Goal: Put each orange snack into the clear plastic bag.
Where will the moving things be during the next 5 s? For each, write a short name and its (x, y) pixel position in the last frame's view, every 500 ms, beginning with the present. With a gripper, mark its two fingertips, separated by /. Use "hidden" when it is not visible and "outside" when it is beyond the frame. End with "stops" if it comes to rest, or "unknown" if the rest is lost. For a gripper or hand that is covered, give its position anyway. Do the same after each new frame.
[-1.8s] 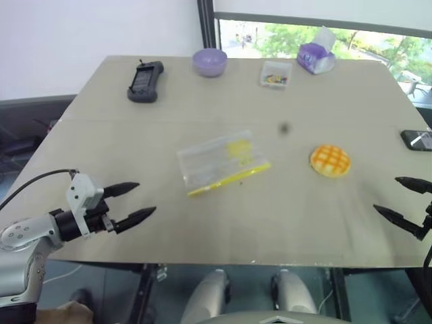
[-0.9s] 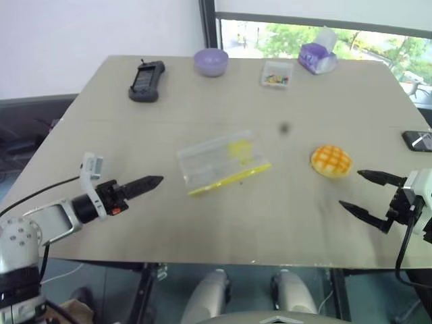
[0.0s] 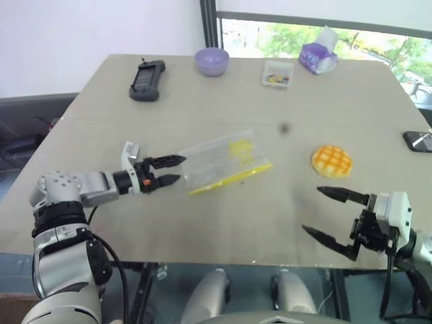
clear plastic bag with yellow zipper: (224, 162) (226, 162) (234, 158) (247, 153) (256, 146) (259, 139) (255, 132) (250, 129) (241, 131) (234, 135) (235, 133)
round orange waffle-patterned bun: (331, 161) (331, 161) (331, 161) (331, 161) (330, 160) (329, 159) (328, 159) (325, 157) stops
black smartphone: (423, 140) (423, 140) (423, 140) (423, 140) (423, 140) (421, 140) (419, 138) (417, 135) stops
left gripper: (181, 176)/(187, 158) (188, 179)/(195, 159) (200, 177)/(209, 156) (217, 171)/(226, 148) (228, 162)/(234, 147) (232, 145)/(235, 140) (230, 130)/(232, 127) (226, 125)/(228, 123) (211, 131)/(217, 137) (207, 144)/(216, 160) (215, 148)/(219, 155)
right gripper: (316, 188)/(301, 225) (315, 172)/(297, 208) (316, 166)/(296, 202) (317, 162)/(296, 196) (308, 152)/(287, 184) (291, 148)/(272, 178) (280, 139)/(267, 162) (275, 137)/(270, 147) (266, 130)/(264, 137) (258, 126)/(256, 132) (256, 126)/(253, 133)

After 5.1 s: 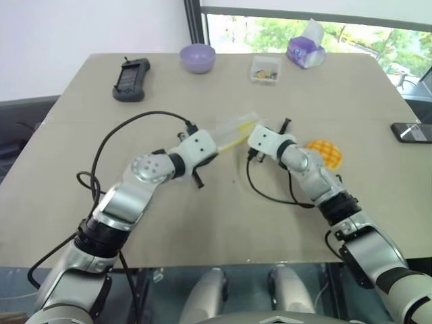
clear plastic bag with yellow zipper: (235, 133) (233, 131) (234, 132) (235, 134) (238, 136) (238, 137) (236, 134) (237, 132) (241, 134) (245, 134) (240, 133)
black smartphone: (416, 134) (416, 134) (416, 134) (416, 134) (418, 133) (427, 127) hidden hidden hidden hidden hidden
left gripper: (215, 148)/(219, 153) (207, 143)/(209, 145) (210, 144)/(212, 146) (212, 145)/(214, 147) (215, 146)/(217, 148) (214, 147)/(216, 149) (210, 145)/(212, 147) (211, 142)/(213, 144) (215, 144)/(217, 146) (221, 145)/(223, 147) (219, 139)/(221, 141)
right gripper: (256, 126)/(252, 133) (261, 126)/(254, 142) (252, 122)/(244, 140) (245, 122)/(238, 141) (251, 126)/(244, 144) (265, 126)/(256, 144) (267, 132)/(259, 147) (262, 136)/(252, 144) (251, 139)/(246, 143) (251, 135)/(246, 143) (253, 123)/(246, 144)

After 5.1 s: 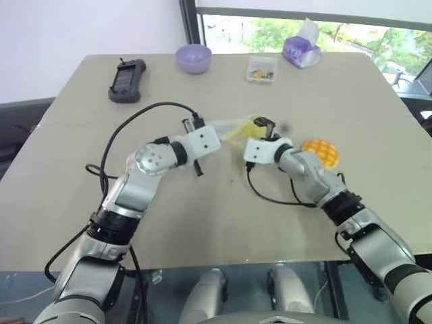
clear plastic bag with yellow zipper: (239, 133) (234, 125) (238, 126) (240, 126) (243, 126) (248, 128) (241, 130) (236, 135) (233, 139) (228, 141) (233, 137)
round orange waffle-patterned bun: (320, 155) (325, 157) (327, 157) (328, 154) (269, 134) (260, 136) (257, 138) (252, 137) (248, 138) (240, 138) (249, 139)
left gripper: (218, 138)/(220, 140) (210, 134)/(212, 136) (209, 132)/(211, 134) (210, 132)/(212, 134) (213, 130)/(215, 132) (220, 133)/(222, 135) (231, 141)/(232, 143) (238, 145)/(238, 147) (239, 149)/(240, 152) (234, 156)/(234, 159) (219, 135)/(220, 138)
right gripper: (253, 120)/(246, 144) (304, 122)/(283, 144) (334, 146)/(310, 159) (333, 150)/(319, 157) (274, 131)/(261, 142) (264, 133)/(253, 144) (261, 132)/(251, 143) (257, 132)/(248, 141) (255, 138)/(248, 146) (253, 143)/(244, 154) (260, 126)/(246, 144)

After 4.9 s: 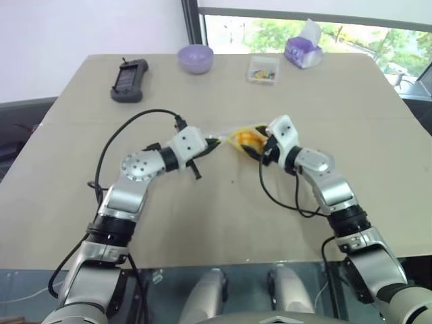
clear plastic bag with yellow zipper: (234, 140) (229, 127) (229, 126) (239, 124) (252, 126) (258, 124) (261, 106) (259, 137) (255, 143) (249, 143) (248, 144)
round orange waffle-patterned bun: (250, 141) (242, 130) (240, 130) (251, 122) (268, 130) (269, 129) (271, 110) (266, 140) (261, 148) (259, 149) (258, 149)
left gripper: (220, 139)/(221, 142) (213, 120)/(215, 123) (213, 119)/(216, 122) (215, 117)/(217, 120) (232, 111)/(234, 114) (234, 111)/(236, 115) (234, 93)/(235, 96) (230, 135)/(231, 138) (231, 143)/(232, 146) stops
right gripper: (255, 128)/(241, 145) (281, 122)/(268, 142) (261, 135)/(250, 153) (276, 124)/(275, 127) (296, 128)/(293, 134) (303, 116)/(300, 124) (307, 95)/(306, 99) (306, 142)/(299, 156) (262, 136)/(254, 157) (236, 139)/(232, 151) (231, 140)/(229, 148)

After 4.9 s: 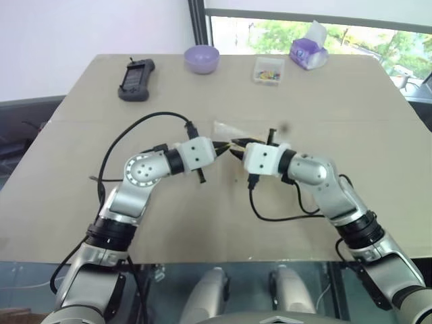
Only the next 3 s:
clear plastic bag with yellow zipper: (248, 144) (248, 143) (251, 142) (247, 140) (250, 144) (252, 149) (255, 157)
left gripper: (229, 142)/(231, 145) (229, 142)/(231, 144) (232, 141)/(233, 144) (225, 139)/(226, 142) (224, 148)/(226, 151) (224, 157)/(225, 160) (221, 161)/(225, 169)
right gripper: (231, 140)/(229, 149) (231, 142)/(230, 146) (239, 142)/(238, 146) (283, 151)/(283, 155) (287, 157)/(286, 162) (290, 164)/(289, 168) (294, 169)/(291, 178)

